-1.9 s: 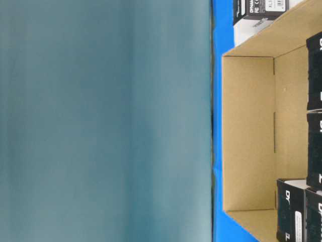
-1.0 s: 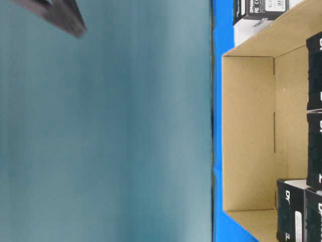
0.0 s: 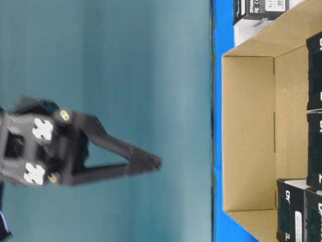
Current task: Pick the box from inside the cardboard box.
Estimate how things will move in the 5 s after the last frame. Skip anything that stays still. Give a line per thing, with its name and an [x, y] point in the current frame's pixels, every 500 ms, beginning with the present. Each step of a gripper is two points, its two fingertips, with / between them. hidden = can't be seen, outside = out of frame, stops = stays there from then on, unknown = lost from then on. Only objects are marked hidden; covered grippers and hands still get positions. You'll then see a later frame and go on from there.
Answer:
small black and white Dynamixel box: [303, 211] [303, 211] [303, 211] [303, 211] [303, 211] [303, 211] [299, 210] [280, 201] stops
black robot gripper: [159, 165]/[160, 161] [175, 182]/[175, 172] [190, 199]/[190, 184] [230, 218]/[229, 197] [271, 222]/[265, 202] [306, 226]/[296, 206] [302, 222]/[292, 204] [283, 205]/[273, 191] [275, 207]/[266, 192] [236, 206]/[230, 190] [122, 197]/[125, 185]

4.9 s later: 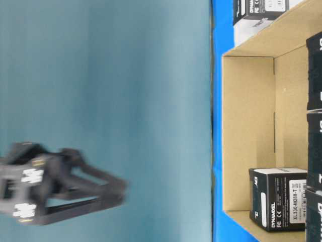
small black and white Dynamixel box: [279, 200] [279, 200] [279, 200] [279, 200] [277, 199] [224, 183] [170, 167] [116, 150] [51, 87] [85, 21] [188, 0]
black robot gripper: [124, 197]/[127, 186] [112, 195]/[116, 183] [228, 192]/[225, 188] [264, 195]/[258, 192] [280, 198]/[271, 194] [228, 184]/[221, 179] [176, 170]/[171, 164] [124, 154]/[120, 148] [61, 91]/[59, 87] [95, 16]/[93, 20] [195, 0]/[190, 0]

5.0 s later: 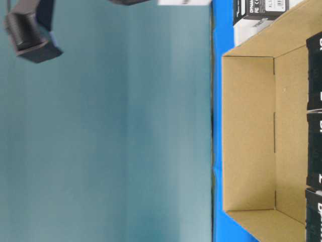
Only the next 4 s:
small black and white Dynamixel box: [184, 0] [255, 0] [279, 1] stops
black robot gripper: [191, 0]/[186, 0] [261, 0]/[250, 0] [284, 0]/[272, 0] [283, 0]/[270, 1] [257, 0]/[248, 5] [190, 1]/[188, 10] [137, 3]/[135, 7] [133, 2]/[131, 7] [132, 4]/[130, 9]

